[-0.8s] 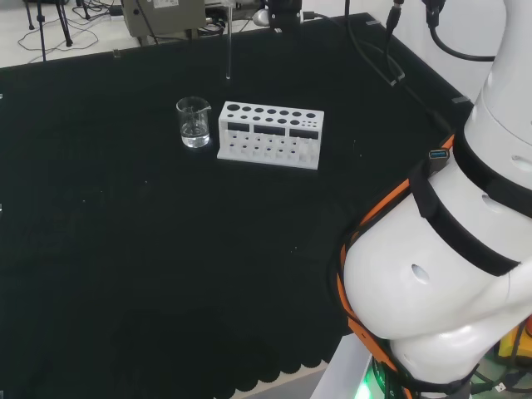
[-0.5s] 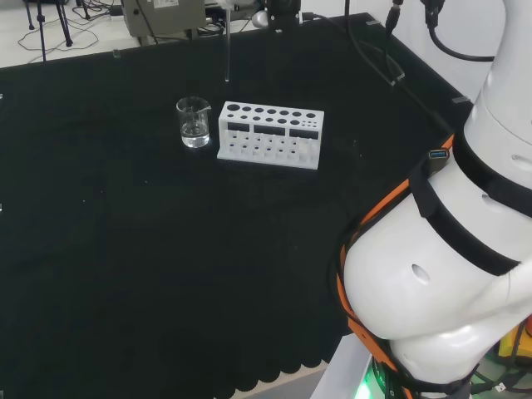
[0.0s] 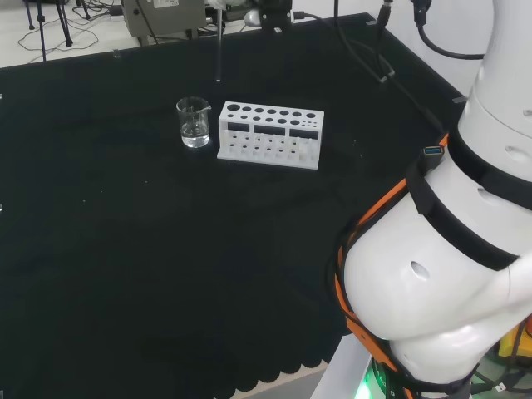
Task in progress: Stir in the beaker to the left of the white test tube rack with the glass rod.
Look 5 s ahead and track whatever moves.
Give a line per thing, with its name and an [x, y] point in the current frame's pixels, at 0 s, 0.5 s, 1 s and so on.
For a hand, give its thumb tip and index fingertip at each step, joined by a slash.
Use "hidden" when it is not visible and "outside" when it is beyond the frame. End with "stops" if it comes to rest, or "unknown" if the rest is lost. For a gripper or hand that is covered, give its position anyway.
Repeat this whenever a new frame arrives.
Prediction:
glass stirring rod: [219, 33] [208, 36] [198, 48] [192, 60] [198, 73] [201, 81] [195, 88] [195, 89] [200, 85] [203, 86] [187, 88]
five-fingered robot hand: [223, 5]/[215, 3] [211, 6]/[204, 3] [202, 18]/[194, 16] [196, 30]/[187, 29] [202, 44]/[193, 42] [204, 54]/[196, 51] [198, 62]/[189, 59] [198, 63]/[189, 59] [202, 59]/[194, 56] [207, 60]/[199, 57] [189, 62]/[180, 59]

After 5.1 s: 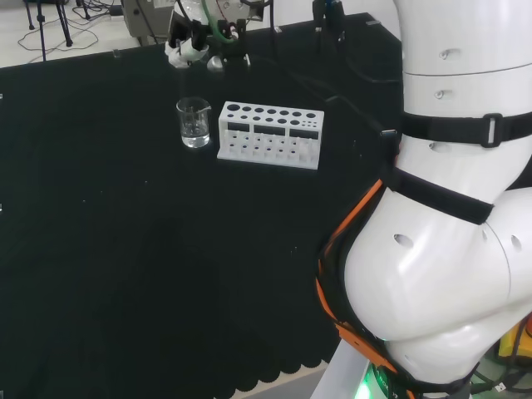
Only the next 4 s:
glass stirring rod: [183, 88] [182, 85] [202, 81] [190, 86] [180, 86] [187, 82] [199, 84] [190, 83] [180, 82]
five-fingered robot hand: [184, 62]/[175, 59] [182, 59]/[173, 56] [206, 54]/[197, 52] [192, 59]/[183, 56] [180, 60]/[170, 57] [187, 55]/[178, 52] [200, 57]/[191, 54] [190, 57]/[181, 53] [180, 56]/[171, 52]

